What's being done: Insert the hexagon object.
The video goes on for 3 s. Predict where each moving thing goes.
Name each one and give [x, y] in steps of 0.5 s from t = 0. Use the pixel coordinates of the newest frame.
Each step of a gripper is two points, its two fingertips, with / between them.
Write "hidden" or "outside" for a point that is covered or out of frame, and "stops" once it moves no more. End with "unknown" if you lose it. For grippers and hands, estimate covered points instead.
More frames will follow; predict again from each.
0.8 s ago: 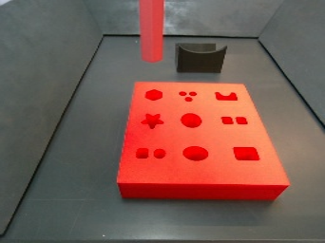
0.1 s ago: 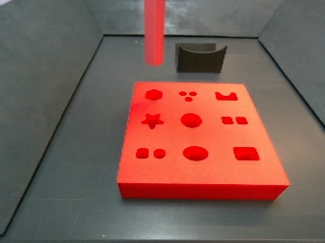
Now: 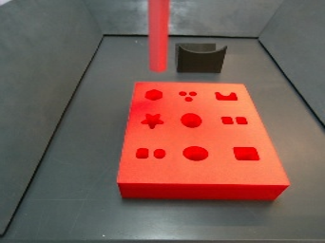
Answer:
red hexagonal peg: [158, 23] [163, 35] [164, 48] [158, 53] [156, 59] [157, 68] [161, 82]
red block with shaped holes: [197, 137] [197, 137] [197, 137] [197, 137] [198, 137] [200, 138] [204, 141]
gripper: outside [177, 4]/[151, 4] [176, 24]/[152, 24] [169, 33]/[145, 34] [162, 34]/[138, 34] [167, 47]/[144, 48] [171, 64]/[150, 64]

